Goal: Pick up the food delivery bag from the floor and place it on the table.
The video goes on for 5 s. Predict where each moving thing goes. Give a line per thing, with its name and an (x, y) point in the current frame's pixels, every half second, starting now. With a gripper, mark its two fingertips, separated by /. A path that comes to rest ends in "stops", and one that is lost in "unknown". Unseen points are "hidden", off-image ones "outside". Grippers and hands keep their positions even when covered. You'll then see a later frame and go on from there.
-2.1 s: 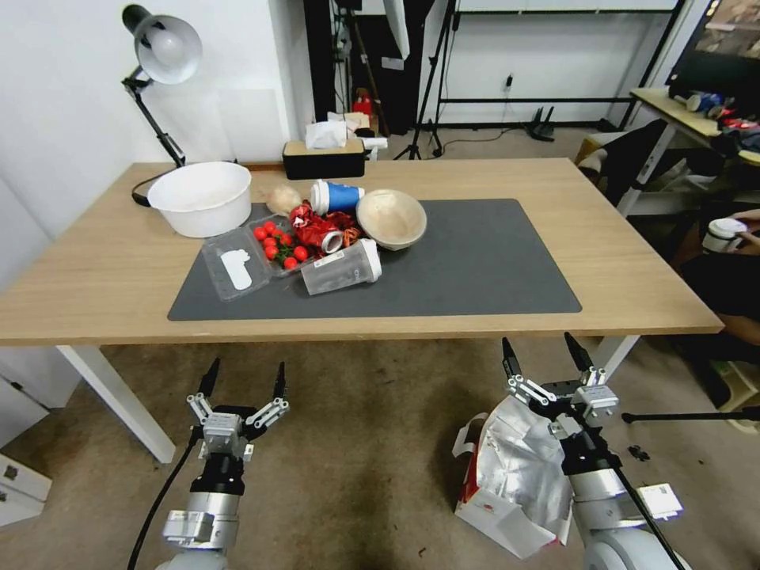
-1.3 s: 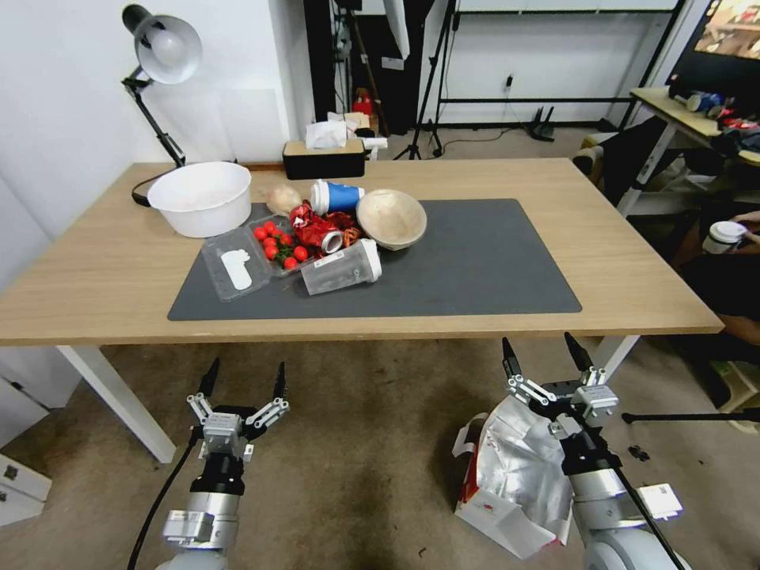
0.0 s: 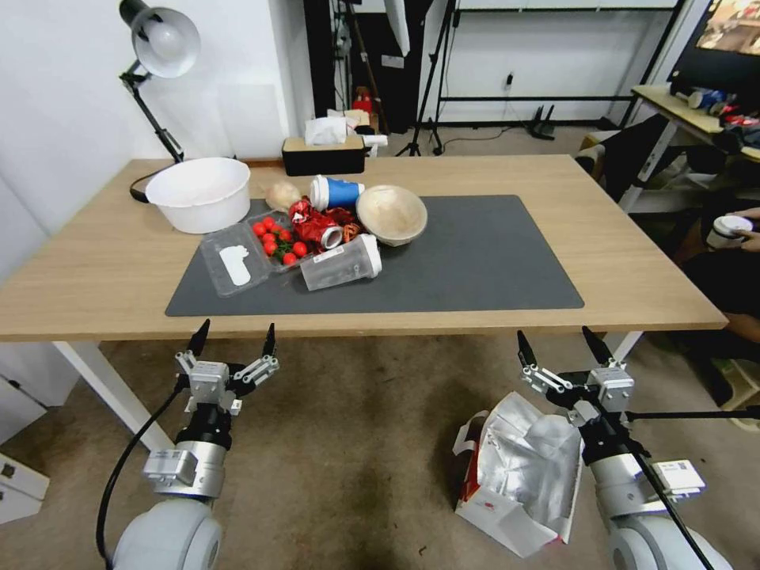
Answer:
red and white delivery bag: (520, 474) (521, 473) (523, 470) (525, 468) (526, 466) (528, 463) (531, 458) (534, 455) (537, 451) (542, 448) (547, 444)
robot's left gripper: (212, 320)/(274, 324) (212, 323)/(275, 327) (214, 328)/(276, 331) (215, 332)/(277, 335) stops

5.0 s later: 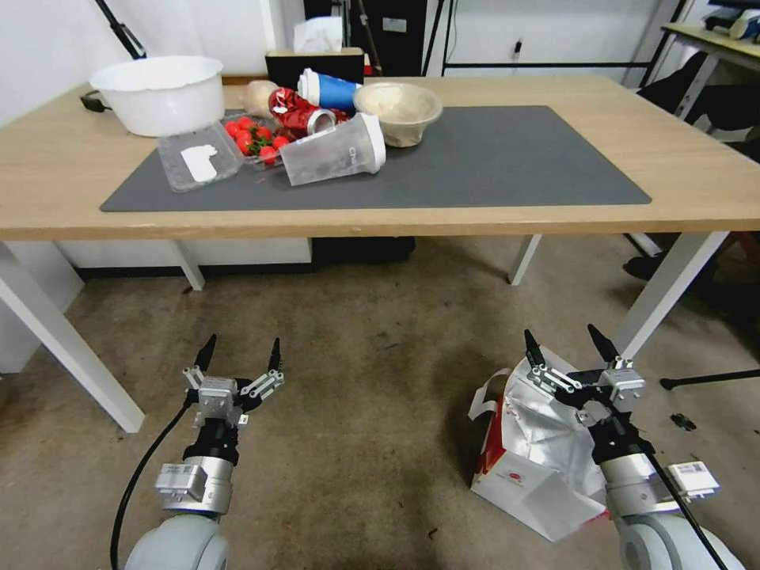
red and white delivery bag: (547, 444) (553, 439) (557, 435) (562, 431) (565, 427) stops
robot's right gripper: (589, 326)/(528, 332) (582, 329)/(522, 335) (584, 326)/(525, 332) (586, 325)/(526, 330) (587, 326)/(527, 330) (607, 326)/(544, 326) (679, 341)/(604, 336) (708, 350)/(631, 345) (723, 362)/(651, 353) (700, 367)/(635, 357) (671, 370)/(625, 361)

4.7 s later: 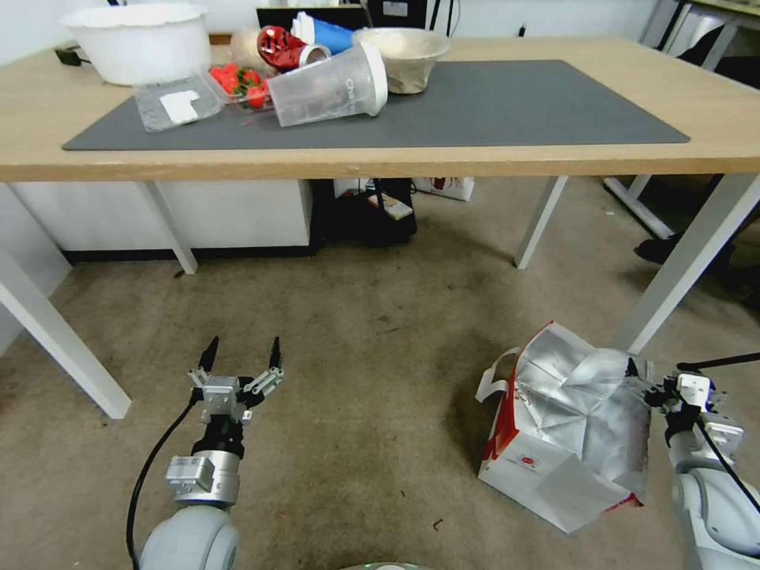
red and white delivery bag: (566, 426) (566, 426) (567, 425) (568, 424) (547, 422) (546, 430) (530, 425) (512, 418) (493, 423) (489, 428) (489, 429)
robot's left gripper: (219, 337)/(278, 338) (222, 337)/(280, 336) (221, 338)/(279, 338) (216, 339)/(275, 338) (211, 338)/(270, 336) (210, 338)/(268, 335) (212, 336)/(270, 332) (214, 330)/(273, 329) (211, 327)/(271, 326) stops
robot's right gripper: (694, 370)/(631, 359) (661, 371)/(628, 364) (637, 369)/(635, 368) (633, 362)/(633, 362) (619, 337)/(619, 337) (588, 324)/(587, 324) (555, 289)/(555, 289) (521, 263)/(521, 263) (510, 258)/(510, 258) (507, 272)/(507, 272) (511, 276)/(511, 276)

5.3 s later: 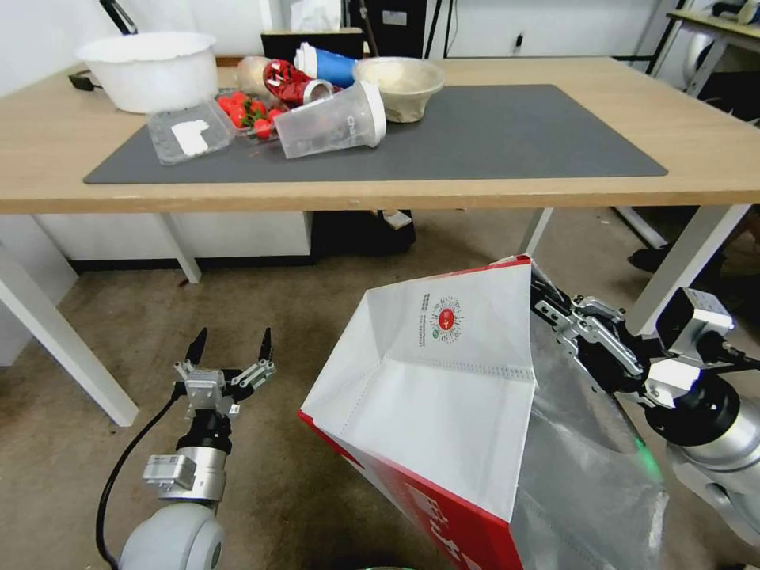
robot's right gripper: (513, 276)/(513, 276) (516, 284)/(516, 284) (518, 287)/(518, 288) (520, 292)/(520, 292) (522, 291)/(522, 292) (523, 291)/(523, 292) (522, 293)/(522, 294) (521, 296)/(521, 296) stops

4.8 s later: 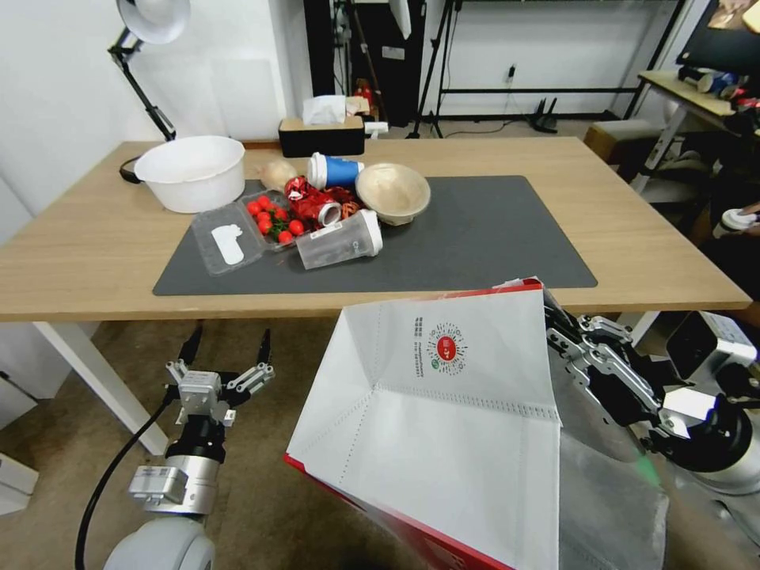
red and white delivery bag: (481, 441) (480, 441) (479, 442) (477, 441) (476, 432) (477, 406) (483, 353) (499, 300) (508, 263) (525, 242) (554, 229)
robot's right gripper: (518, 300)/(518, 300) (517, 301)/(517, 301) (515, 303)/(515, 303) (515, 302)/(515, 303) (515, 299)/(515, 300) (528, 263)/(528, 263) (554, 174)/(554, 174) (581, 111)/(581, 111) (615, 78)/(615, 78) (645, 78)/(645, 78) (679, 88)/(679, 88)

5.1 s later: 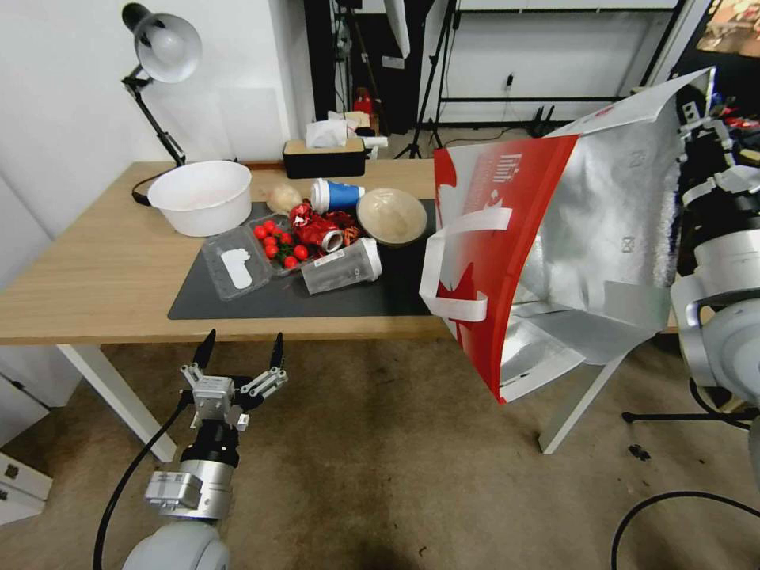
red and white delivery bag: (560, 228) (590, 228) (584, 234) (588, 216) (564, 192) (530, 190) stops
robot's left gripper: (218, 330)/(282, 334) (219, 330)/(283, 333) (221, 330)/(284, 334) (224, 331)/(287, 335) (224, 332)/(288, 336) (225, 332)/(288, 337) (225, 332)/(288, 336) (223, 333)/(286, 337) (220, 338)/(282, 343) (223, 345)/(283, 350) (220, 346)/(281, 351)
robot's right gripper: (685, 89)/(685, 89) (720, 100)/(720, 99) (718, 115)/(718, 114) (716, 116)/(708, 105) (718, 129)/(691, 100) (717, 134)/(684, 103) (713, 143)/(670, 122) (675, 187)/(617, 188) (628, 259)/(564, 262) (593, 328)/(536, 328) (575, 349)/(518, 351)

